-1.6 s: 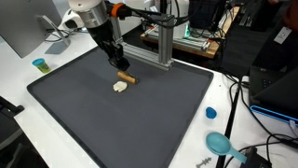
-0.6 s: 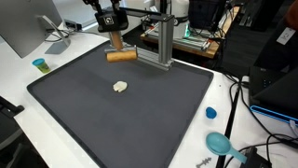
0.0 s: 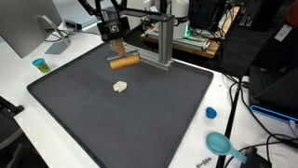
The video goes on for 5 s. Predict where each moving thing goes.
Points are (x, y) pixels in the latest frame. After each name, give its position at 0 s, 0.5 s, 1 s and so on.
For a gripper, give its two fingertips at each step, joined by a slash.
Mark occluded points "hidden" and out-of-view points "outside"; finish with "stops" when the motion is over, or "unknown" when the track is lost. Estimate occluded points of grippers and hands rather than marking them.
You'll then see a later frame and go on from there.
wooden roller with black grip block: (119, 45) (117, 49) (116, 52) (118, 57) (119, 64) (119, 70) (116, 73) (112, 71) (108, 70) (105, 67) (109, 64)
gripper: (106, 27)/(119, 24) (101, 33)/(112, 28) (105, 38)/(114, 32) (107, 45)/(116, 40) (110, 49)/(119, 44) (110, 58)/(119, 54) (108, 61)/(117, 56) (103, 59)/(112, 55) (100, 58)/(109, 55) (97, 58)/(106, 54) (100, 49)/(110, 45)

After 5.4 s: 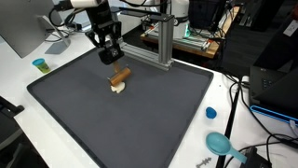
wooden roller with black grip block: (115, 65) (118, 69) (122, 73) (122, 69) (121, 65) (120, 73) (115, 76) (111, 73) (109, 72) (107, 70) (106, 66)
gripper: (107, 54)/(116, 50) (107, 58)/(115, 54) (114, 61)/(122, 57) (117, 63)/(125, 58) (111, 48)/(120, 44) (111, 60)/(120, 55) (105, 64)/(114, 59) (101, 61)/(110, 56) (101, 60)/(109, 56) (98, 59)/(106, 55) (97, 59)/(105, 55)

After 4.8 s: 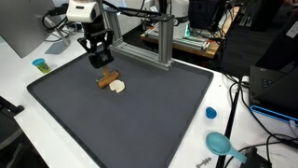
wooden roller with black grip block: (105, 69) (107, 62) (106, 46) (114, 42) (127, 45) (130, 55) (125, 66) (116, 71) (111, 73) (108, 75) (107, 78)
gripper: (97, 59)/(106, 55) (99, 53)/(108, 50) (92, 21)/(105, 19) (100, 24)/(111, 24) (119, 26)/(129, 27) (126, 33)/(134, 36) (118, 50)/(125, 53) (102, 56)/(109, 60) (100, 59)/(107, 62) (97, 61)/(104, 64) (95, 62)/(102, 66)

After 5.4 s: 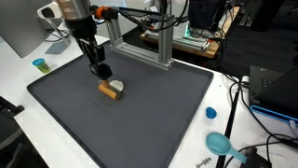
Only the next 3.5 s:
wooden roller with black grip block: (105, 82) (101, 56) (122, 20) (141, 7) (140, 14) (139, 15) (145, 14) (149, 21)
gripper: (95, 65)/(101, 69) (88, 31)/(93, 34) outside outside outside outside outside (143, 2)/(151, 3)

